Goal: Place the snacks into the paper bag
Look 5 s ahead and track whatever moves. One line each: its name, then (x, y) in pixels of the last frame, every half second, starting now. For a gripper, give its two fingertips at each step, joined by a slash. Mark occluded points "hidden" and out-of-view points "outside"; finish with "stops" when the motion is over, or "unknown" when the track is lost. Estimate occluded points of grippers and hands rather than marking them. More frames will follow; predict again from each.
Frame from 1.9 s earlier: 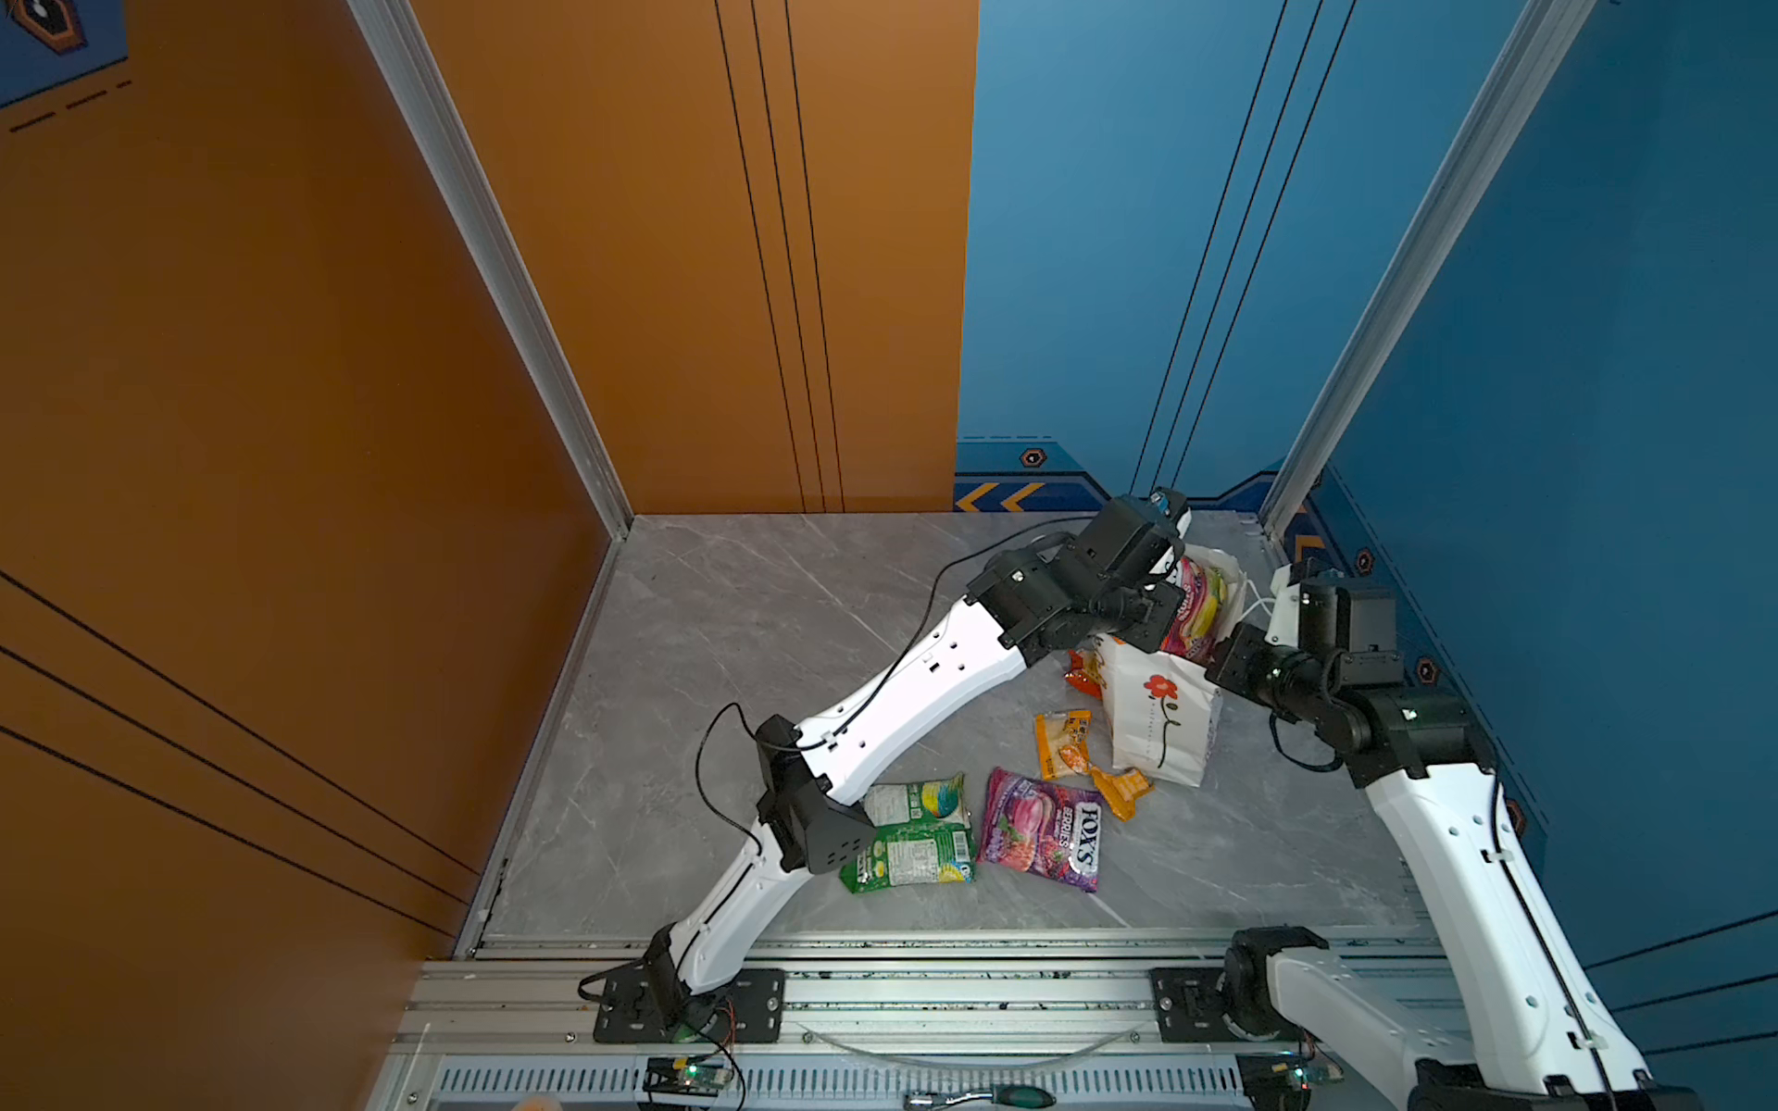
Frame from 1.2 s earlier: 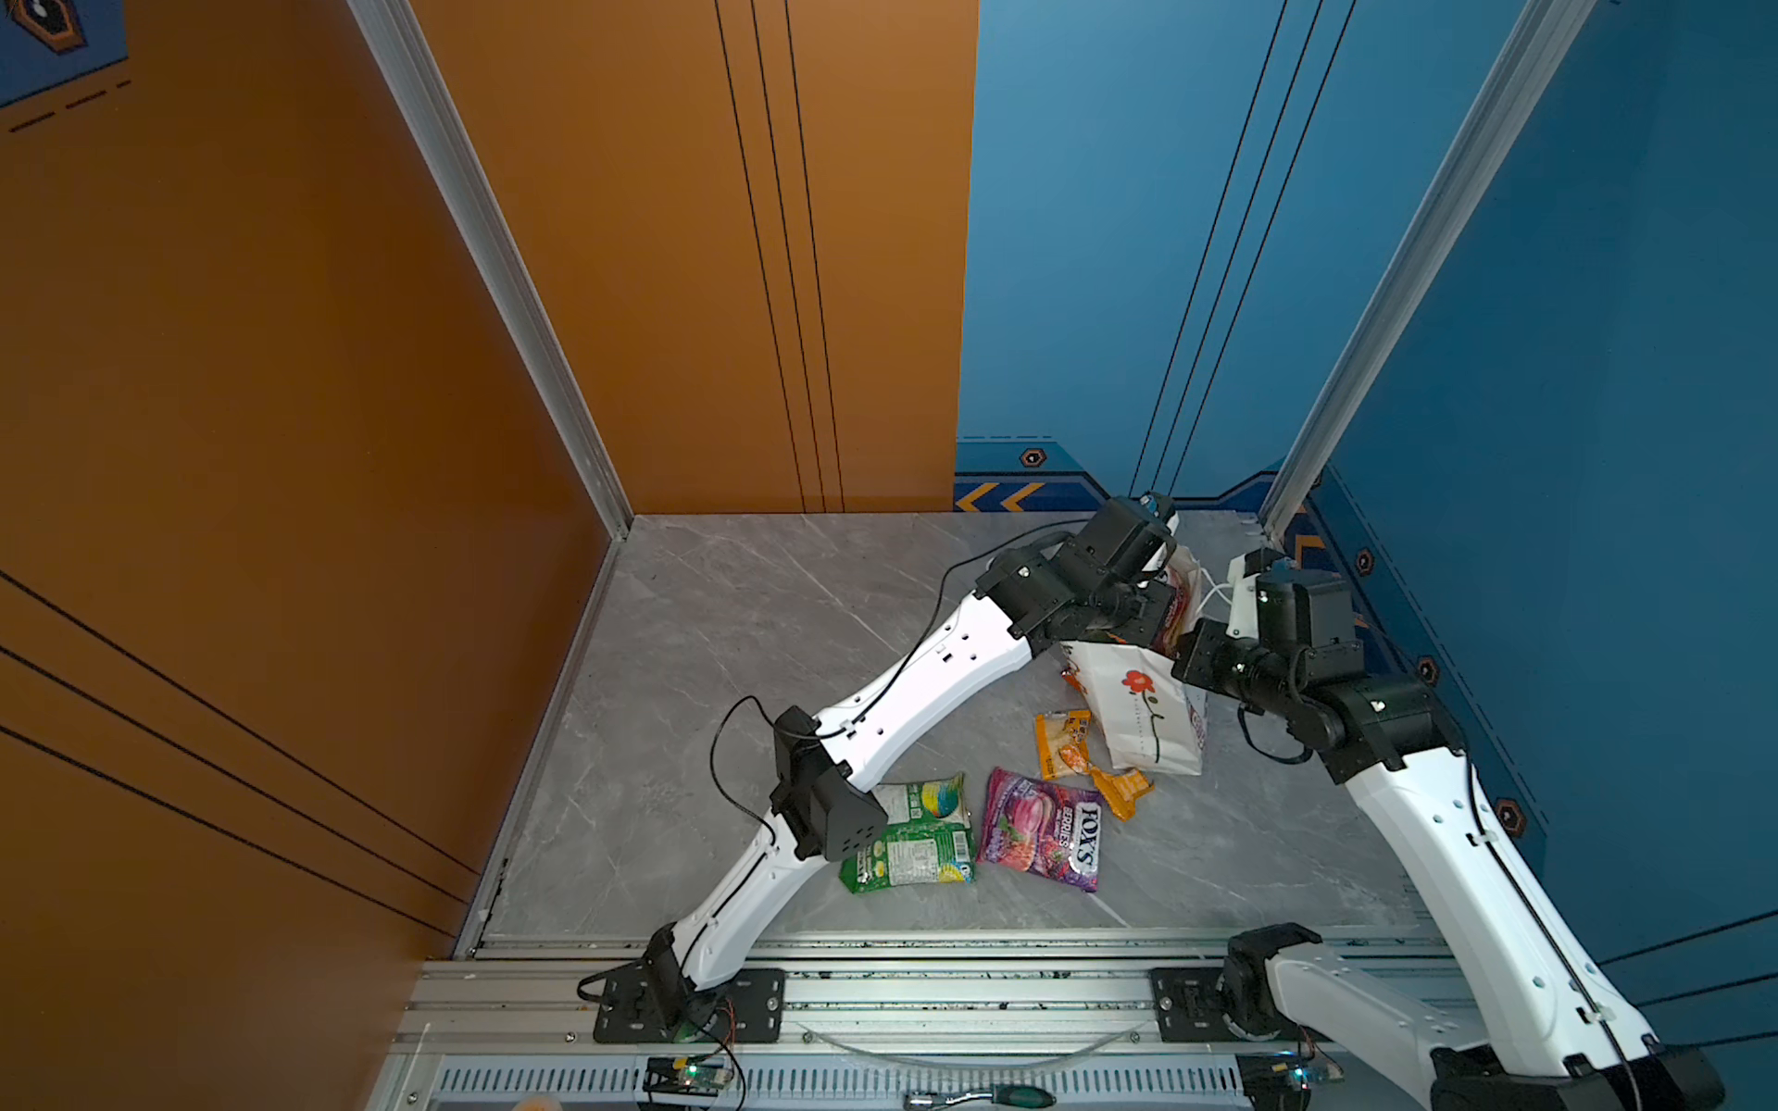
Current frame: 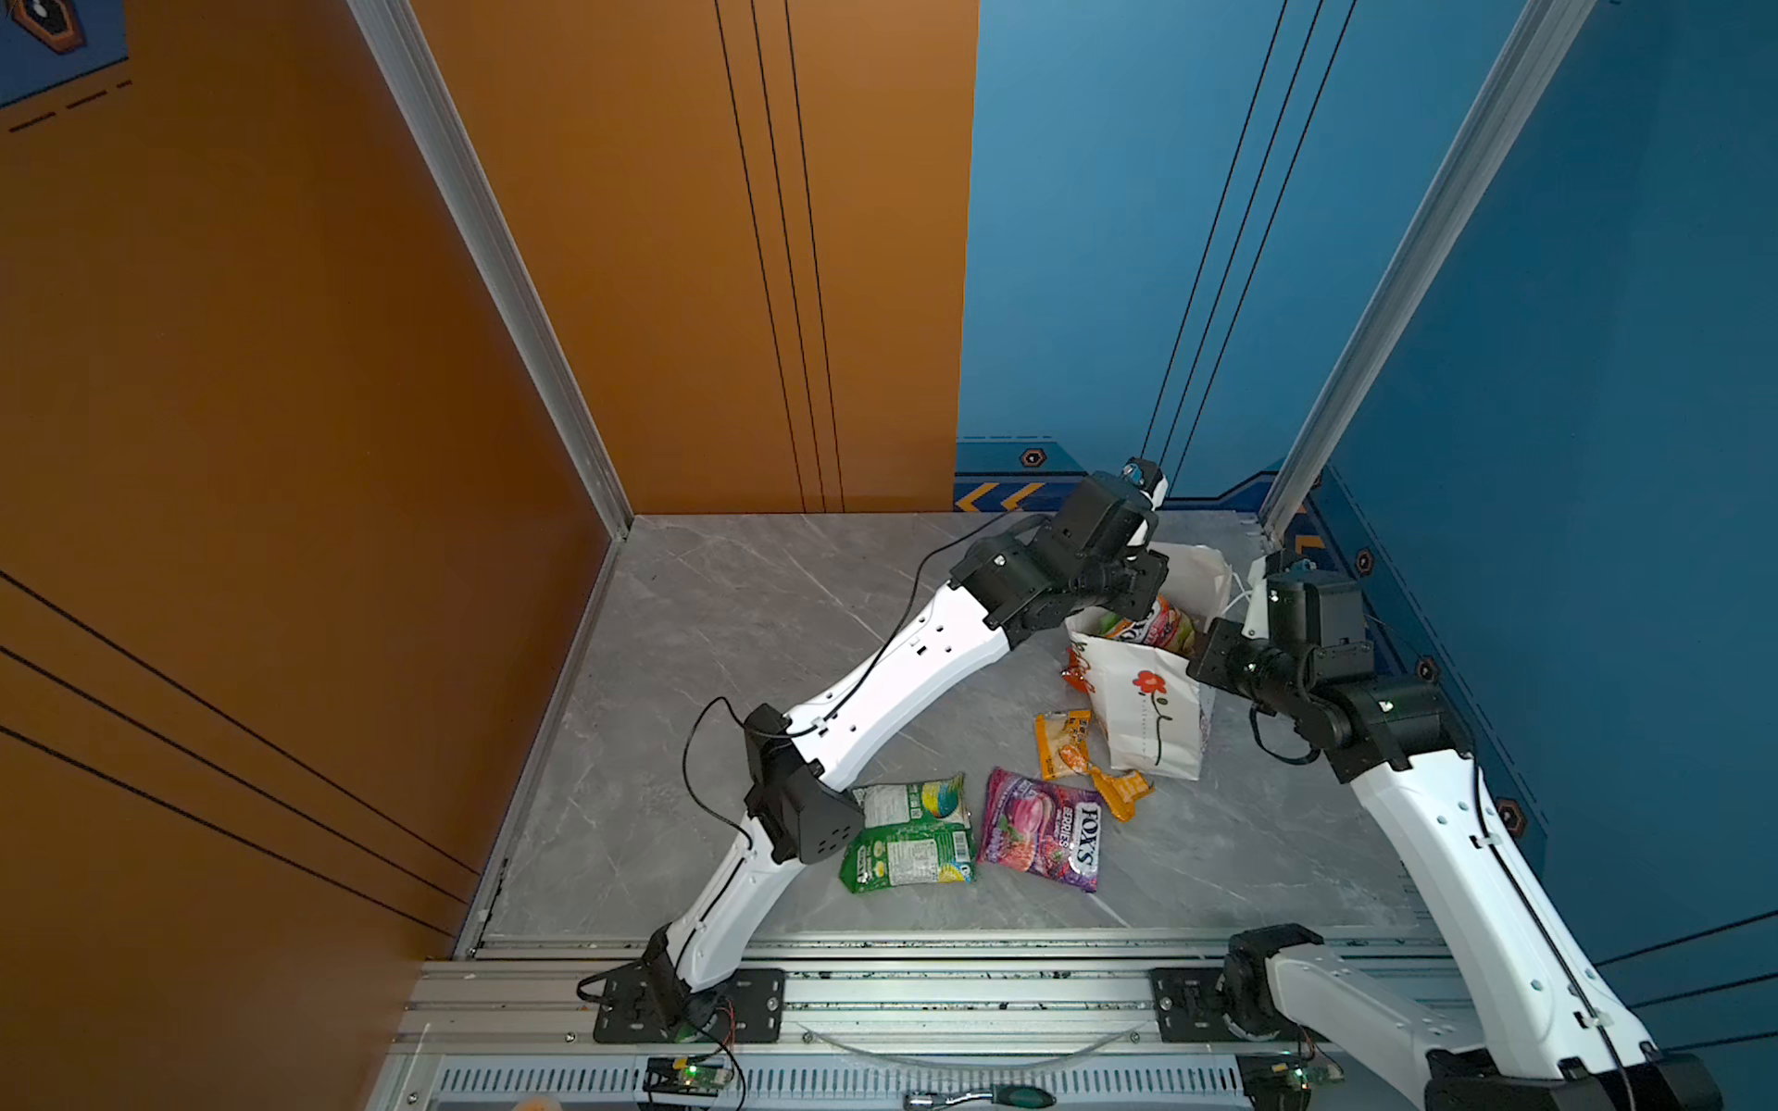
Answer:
green snack pack: (908, 833) (908, 833) (908, 833) (908, 833) (908, 833) (924, 829) (918, 829) (895, 828) (872, 794) (854, 753) (836, 711)
robot's left gripper: (1130, 562)/(1167, 576) (1025, 579)/(1073, 601) (919, 699)/(966, 721) (830, 772)/(882, 789) (816, 835)/(877, 844) (873, 838)/(905, 843) (891, 835)/(893, 835) (851, 822)/(852, 822) (844, 794)/(845, 794) (836, 769)/(837, 769) (813, 718)/(814, 718)
robot's right gripper: (1204, 643)/(1204, 643) (1239, 654)/(1239, 654) stops

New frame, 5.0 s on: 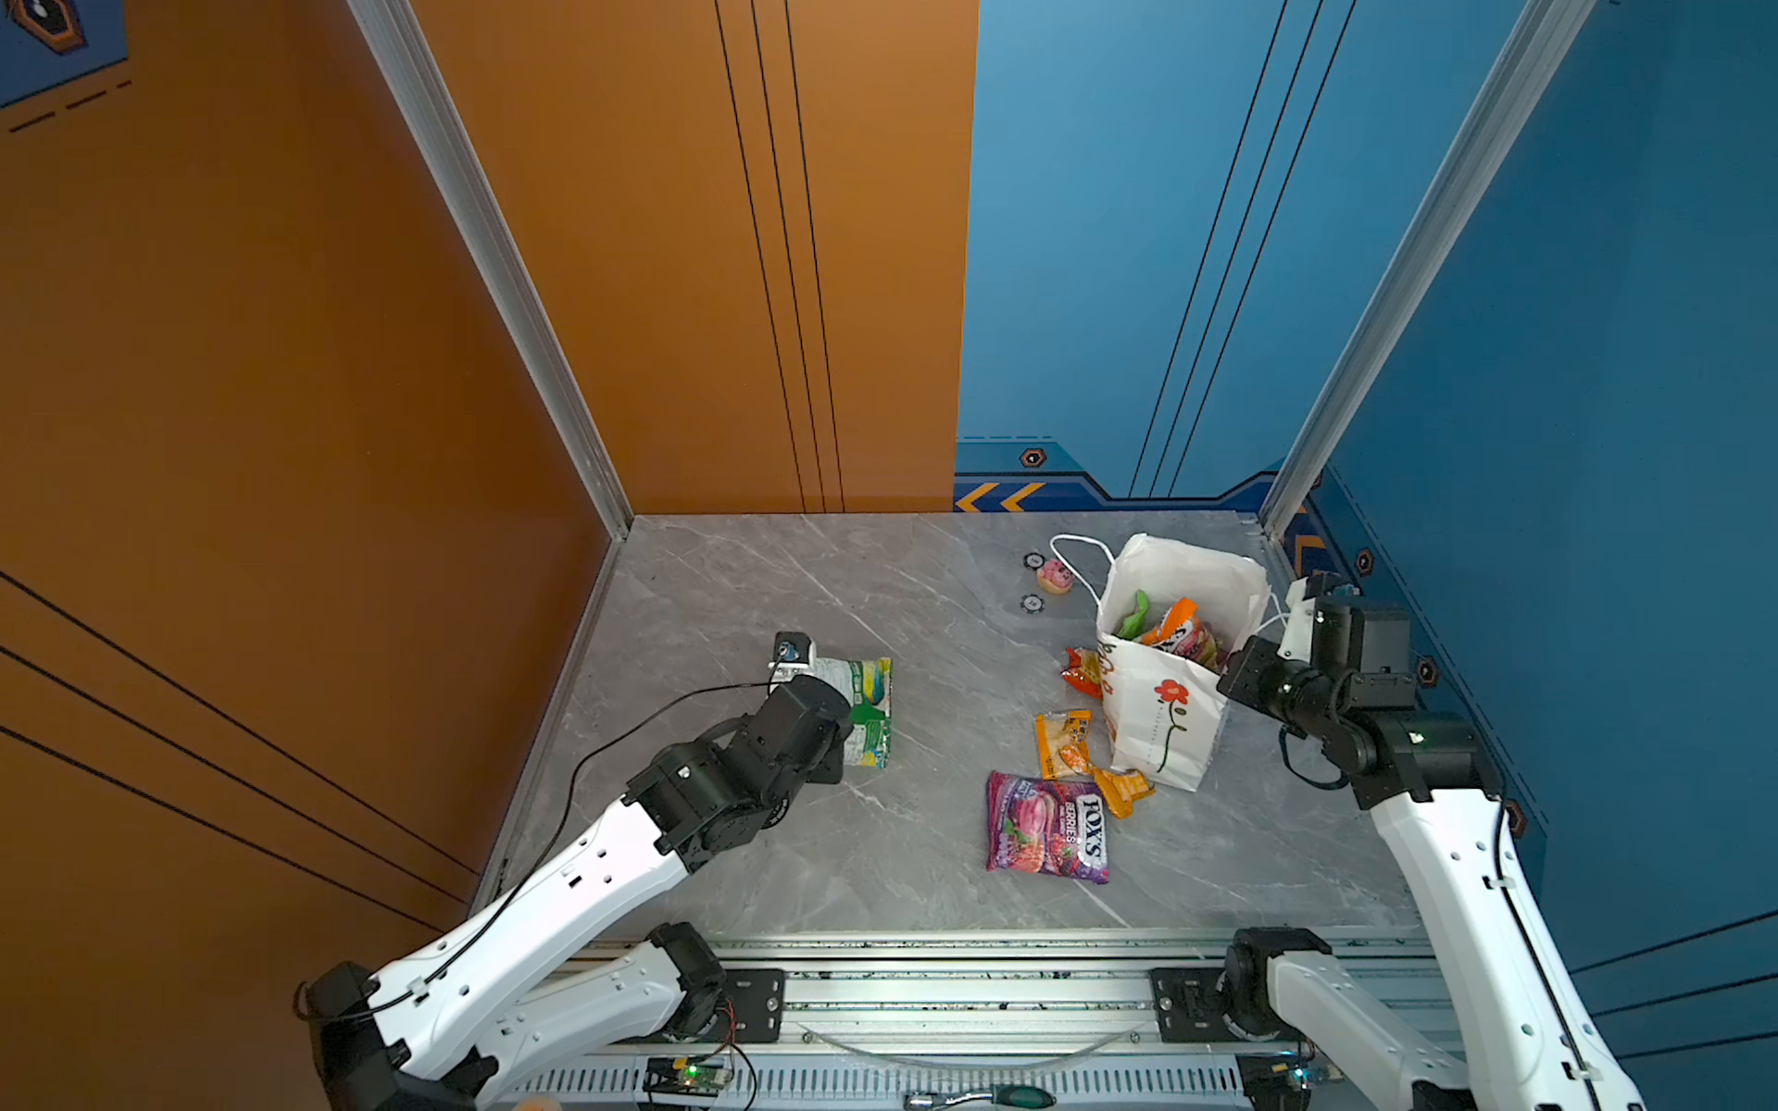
green snack pack: (836, 711) (829, 654) (916, 588) (1051, 561) (1149, 585) (1192, 584) (1192, 575) (1187, 574) (1190, 600) (1183, 614) (1172, 618)
robot's left gripper: (813, 718)/(814, 718) (805, 667)/(806, 667) (890, 590)/(891, 590) (1012, 560)/(1013, 560) (1105, 580)/(1106, 580) (1148, 575)/(1149, 576) (1145, 551)/(1145, 551) (1141, 553)/(1142, 553) (1149, 574)/(1150, 575) (1138, 601)/(1139, 601) (1136, 607)/(1137, 607)
robot's right gripper: (1231, 660)/(1231, 660) (1228, 659)/(1228, 659) (1228, 659)/(1228, 659) (1228, 659)/(1228, 659) (1228, 659)/(1228, 659) (1227, 660)/(1227, 660) (1224, 660)/(1224, 660) (1222, 660)/(1222, 660) (1219, 660)/(1219, 660) (1212, 657)/(1212, 657) (1177, 654)/(1177, 654)

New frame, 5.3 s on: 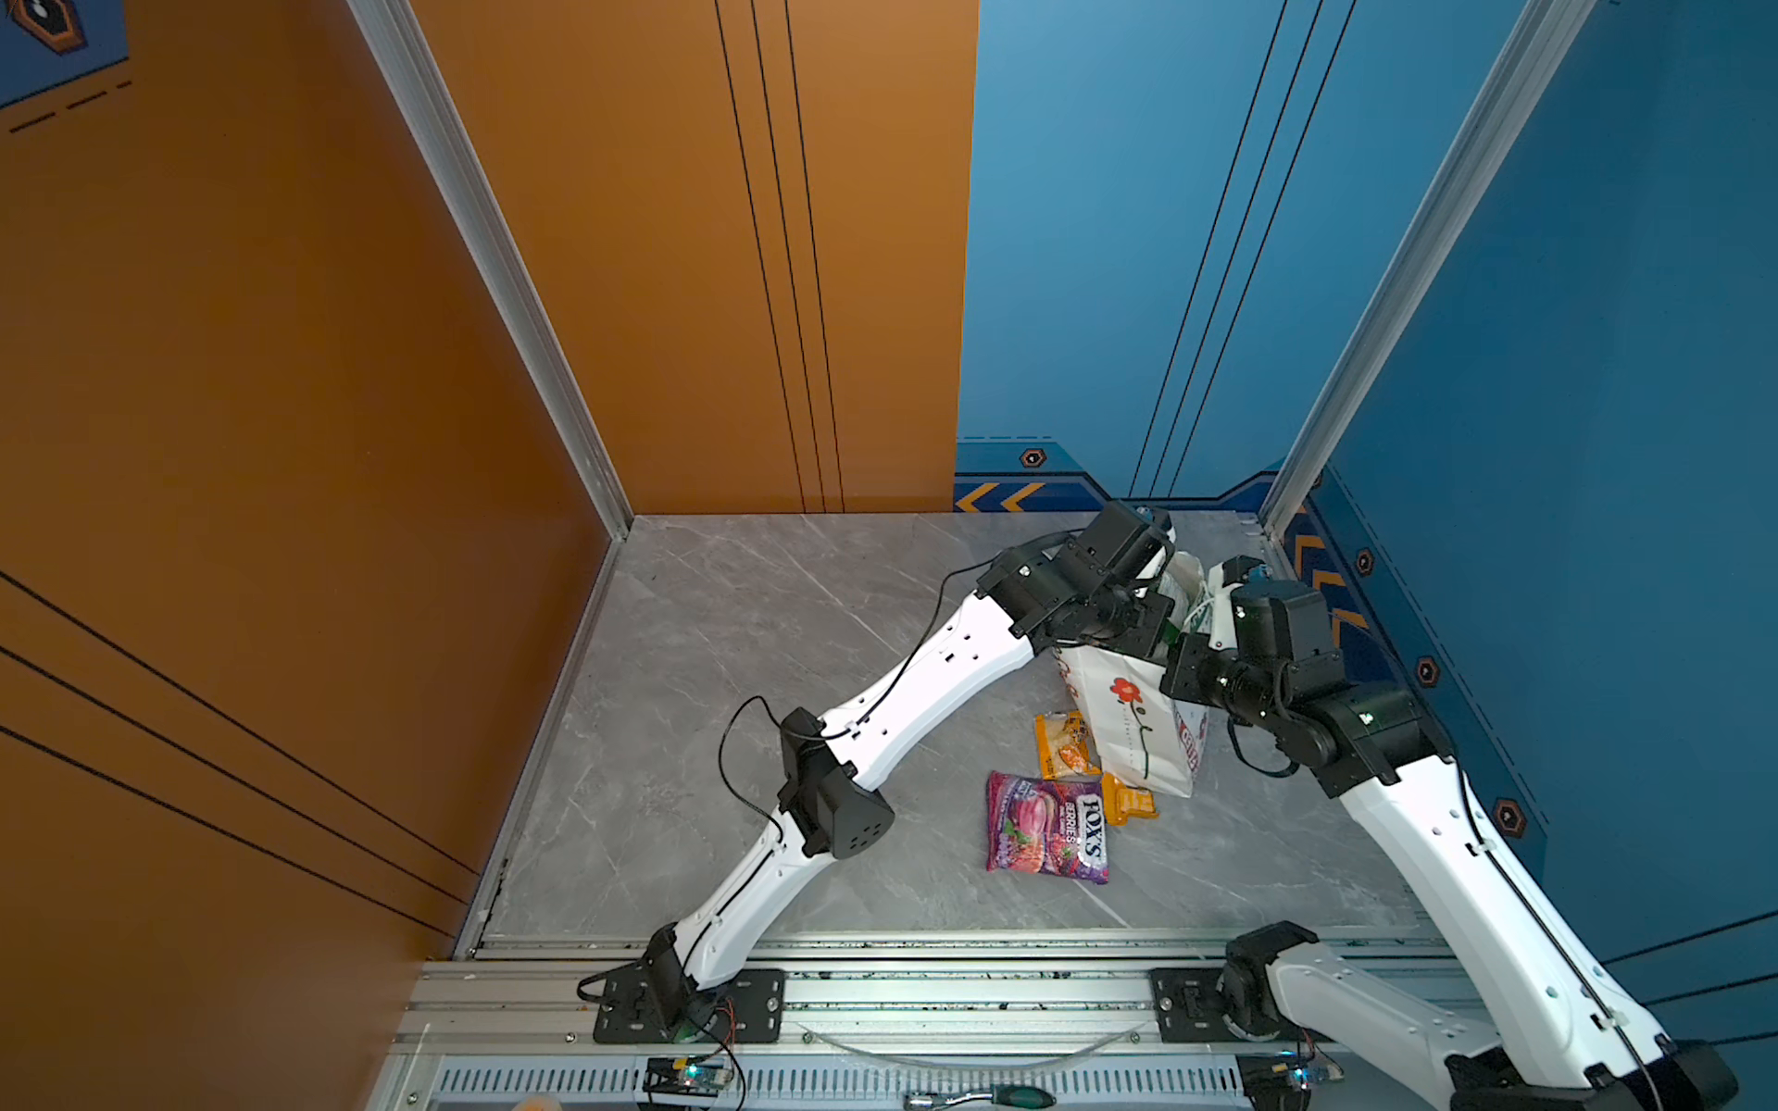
white paper bag with red flower: (1145, 675) (1147, 675) (1161, 668) (1171, 668) stops
green snack pack: (1167, 619) (1153, 636) (1158, 643) (1165, 648) (1173, 653) stops
purple Fox's candy pack: (1047, 825) (1047, 825) (1047, 825) (1047, 825) (1047, 825) (1047, 825) (1047, 824) (1034, 818) (982, 797) (954, 775) (953, 773)
robot's left gripper: (1152, 624)/(1153, 624) (1130, 617)/(1169, 631) (1044, 573)/(1104, 599) (932, 559)/(1003, 579) (878, 640)/(943, 655) (949, 750)/(1009, 790) (1062, 815)/(1108, 878) (1070, 810)/(1109, 862) (975, 802)/(1008, 852) (969, 796)/(1001, 846) (971, 809)/(986, 838)
robot's right gripper: (1171, 652)/(1171, 652) (1186, 652)/(1186, 652) (1210, 656)/(1210, 656) (1219, 658)/(1219, 658) (1231, 661)/(1231, 661) stops

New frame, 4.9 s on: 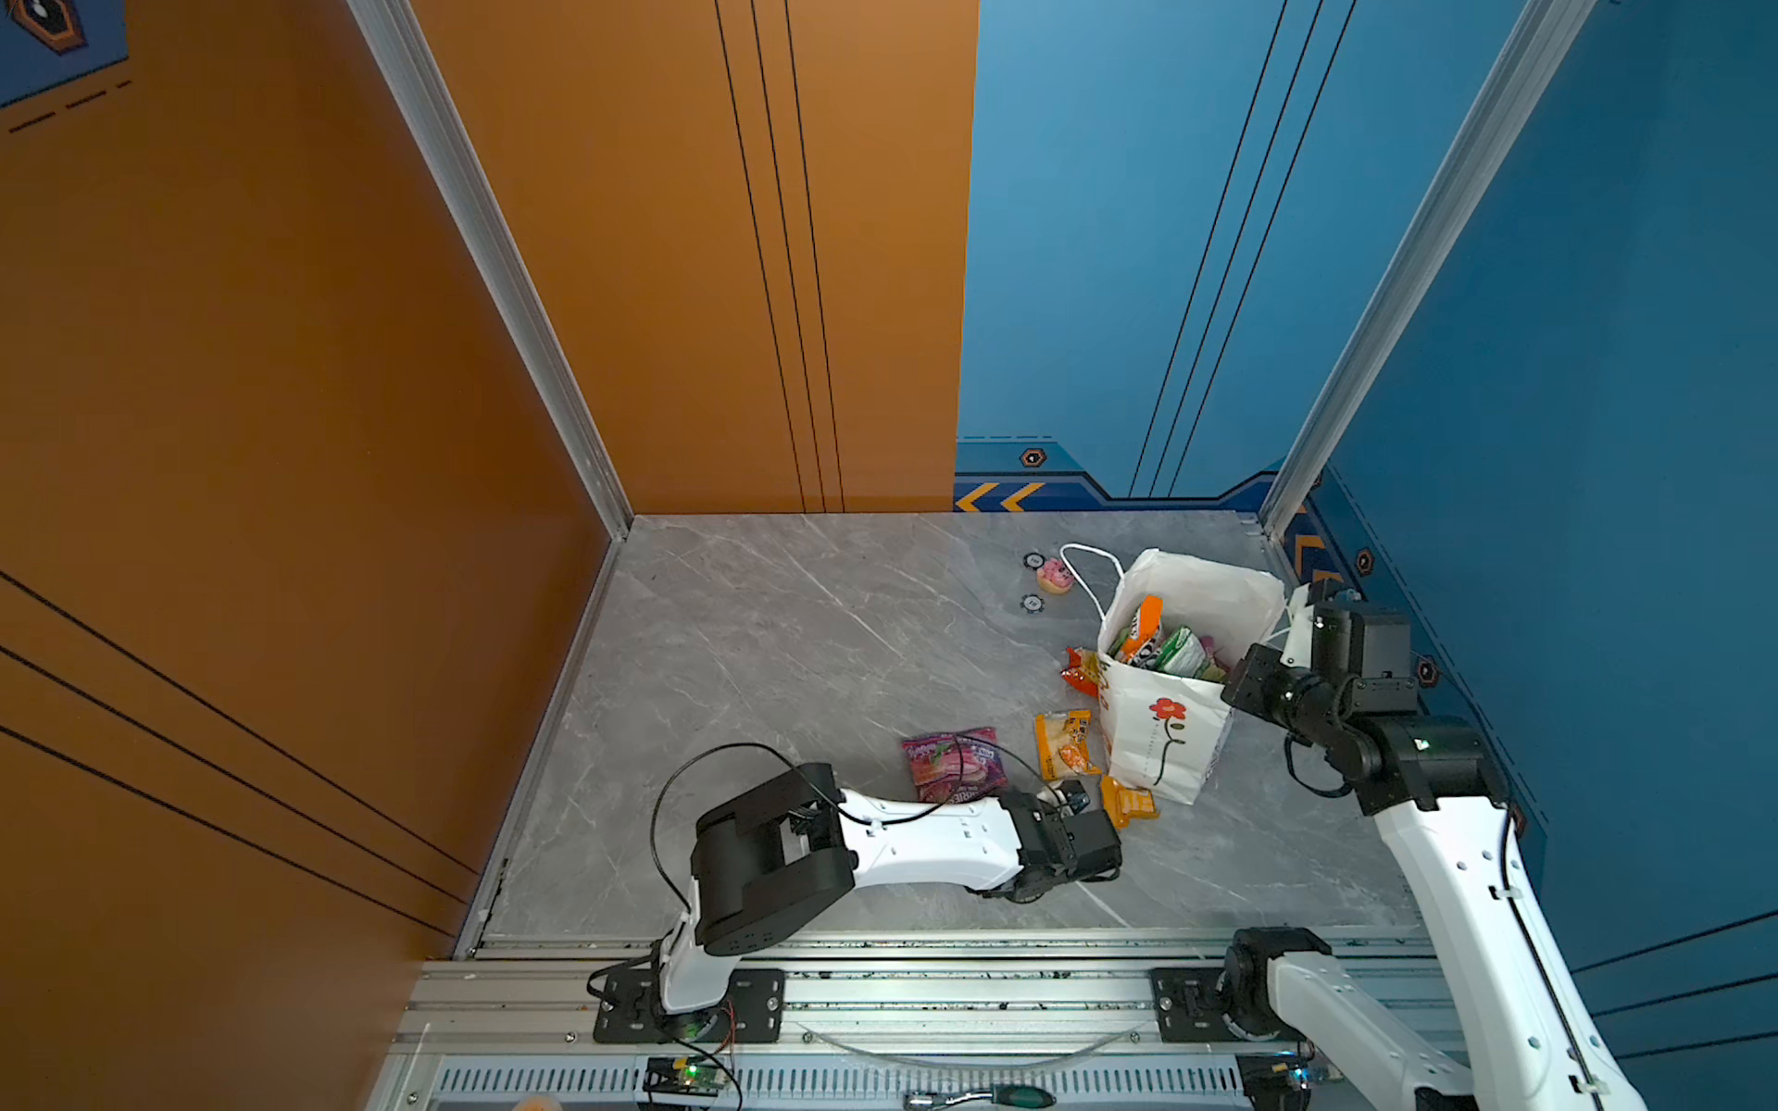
purple Fox's candy pack: (956, 775) (944, 769) (936, 763) hidden (872, 719) (896, 686) (936, 619) (1003, 564) (1094, 540) (1164, 561) (1206, 581)
robot's left gripper: (972, 803)/(992, 842) (964, 803)/(966, 807) (944, 772)/(945, 773) (919, 757)/(920, 758) (876, 721)/(877, 721) (891, 685)/(892, 685) (930, 621)/(931, 621) (996, 565)/(996, 565) (1087, 539)/(1088, 540) (1172, 562)/(1173, 563) (1209, 579)/(1209, 580)

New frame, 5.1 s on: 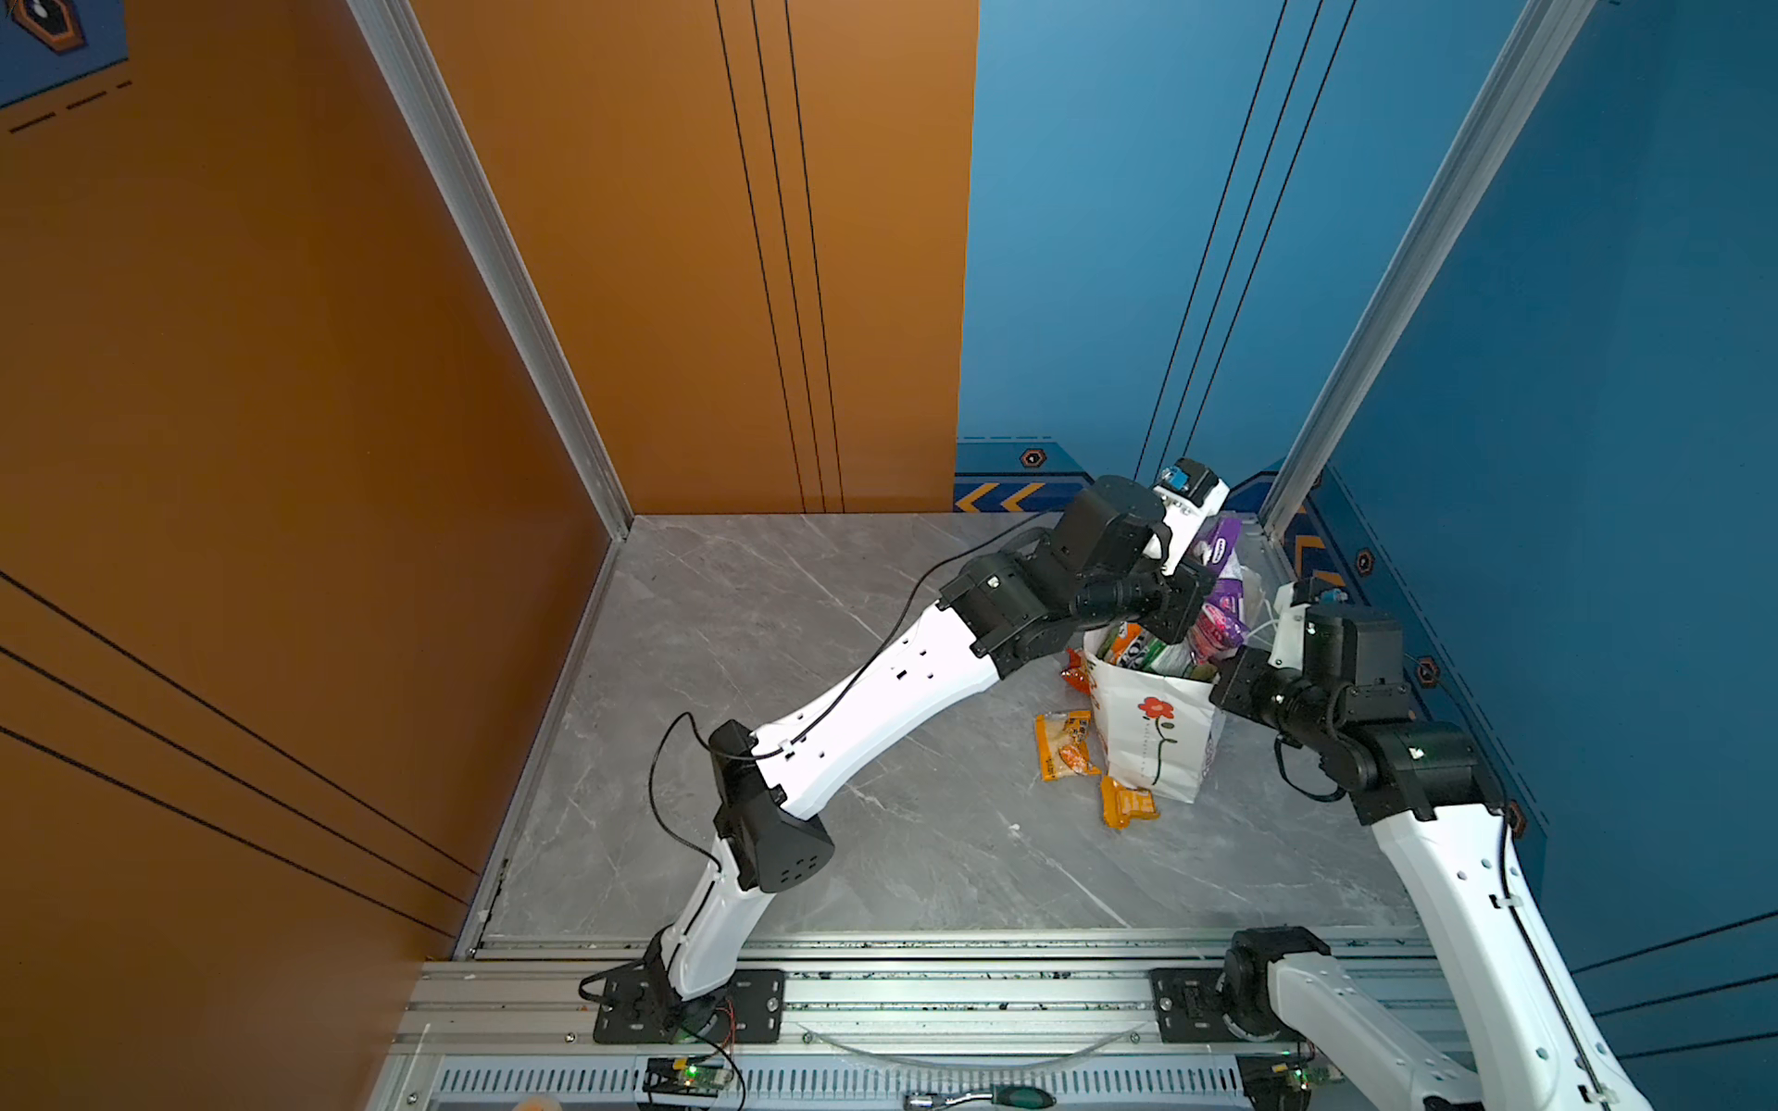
white paper bag with red flower: (1172, 675) (1170, 678) (1170, 678) (1170, 678) (1172, 678) (1175, 677) (1188, 675) (1201, 676) stops
purple Fox's candy pack: (1217, 586) (1192, 608) (1189, 619) (1186, 623) (1186, 633) (1186, 630) (1198, 626) (1214, 628) stops
robot's left gripper: (1210, 577)/(1211, 578) (1181, 598)/(1182, 598) (1180, 609)/(1180, 609) (1176, 609)/(1177, 610) (1163, 609)/(1183, 620) (1148, 574)/(1189, 596) (1071, 543)/(1131, 568) (921, 577)/(978, 578) (981, 651)/(1032, 638) (1045, 662)/(1093, 649) (1062, 679)/(1093, 670)
robot's right gripper: (1223, 666)/(1223, 666) (1223, 667)/(1223, 667) (1223, 667)/(1223, 667) (1221, 667)/(1221, 667) (1224, 667)/(1224, 667) (1227, 667)/(1227, 667) (1250, 674)/(1250, 674) (1286, 684)/(1286, 684) stops

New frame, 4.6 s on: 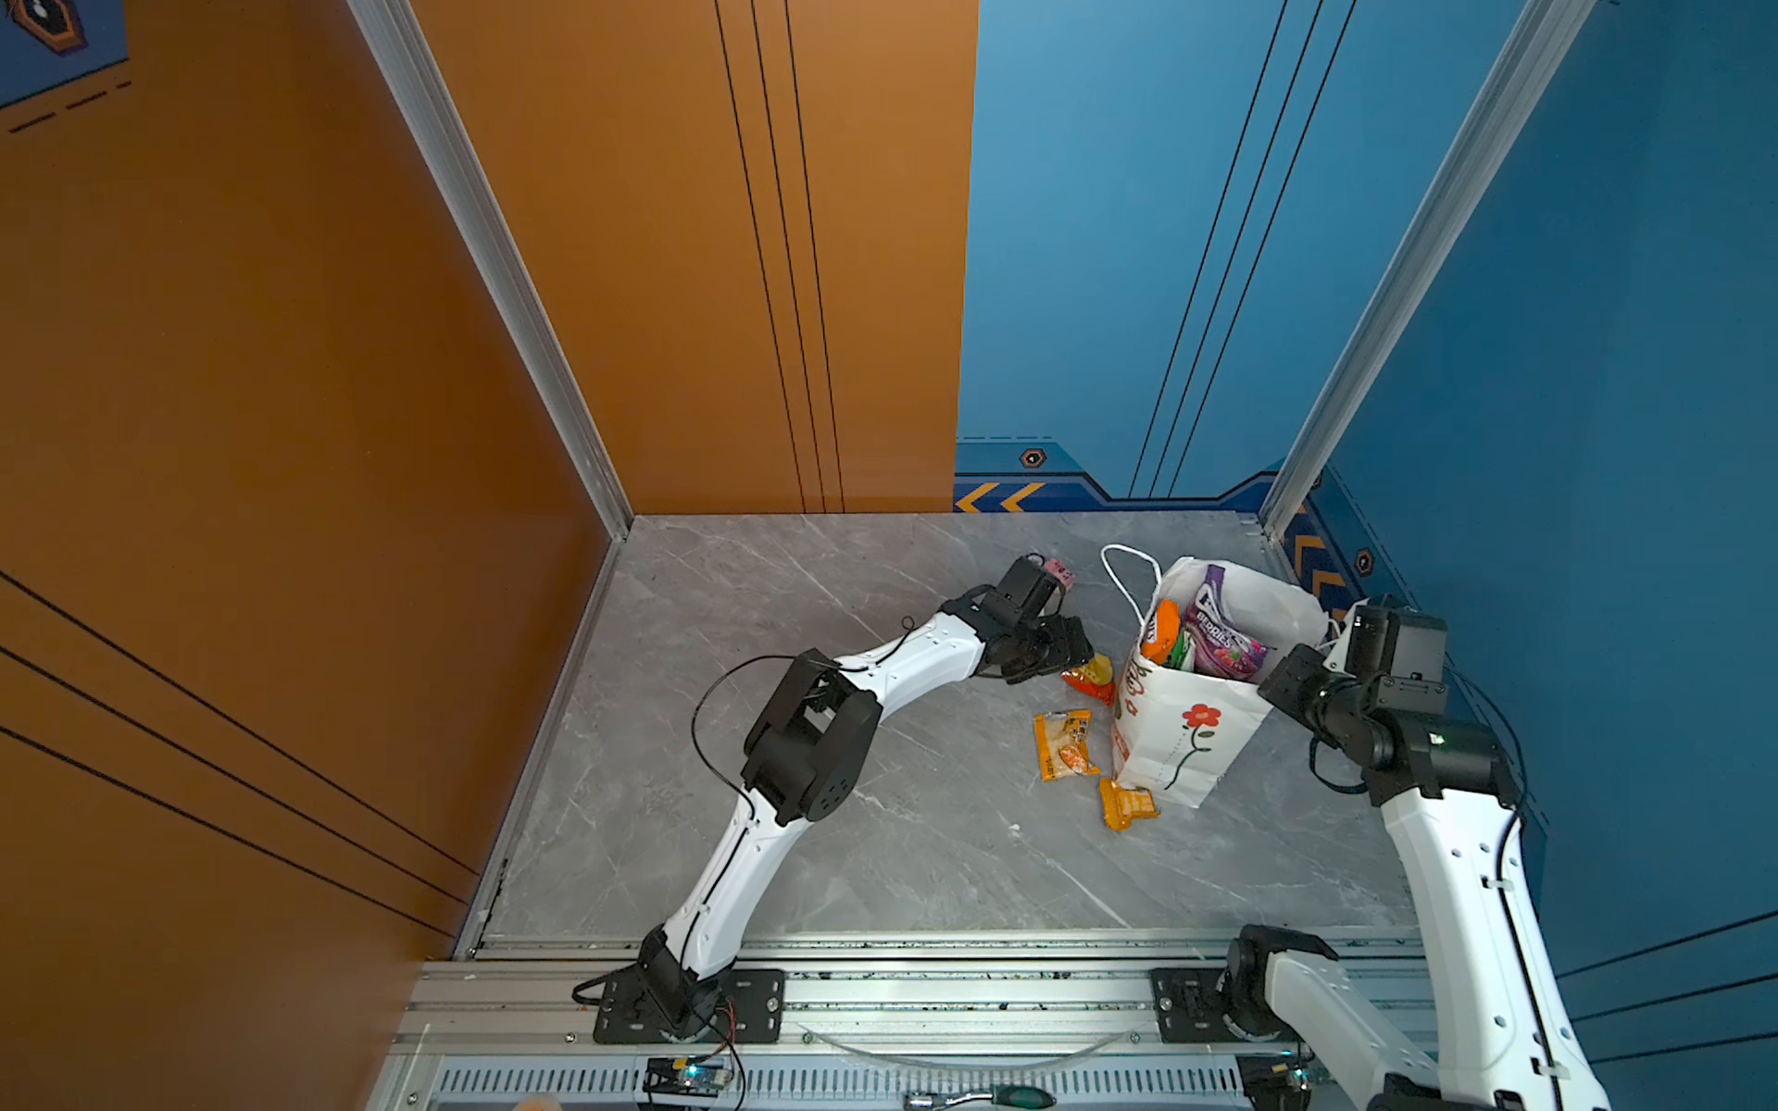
small red and yellow snack pack: (1089, 672) (1095, 678) (1089, 675) (1037, 675) (988, 666) (959, 651) (984, 619) (1057, 586) (1136, 573) (1183, 578) hidden
robot's left gripper: (1046, 667)/(1093, 654) (1066, 679)/(1091, 671) (1067, 681)/(1071, 680) (1018, 680)/(1021, 679) (960, 685)/(962, 684) (936, 654)/(939, 654) (961, 635)/(965, 636) (1026, 591)/(1030, 593) (1101, 566)/(1106, 568) (1167, 595)/(1170, 598) (1165, 612)/(1167, 615)

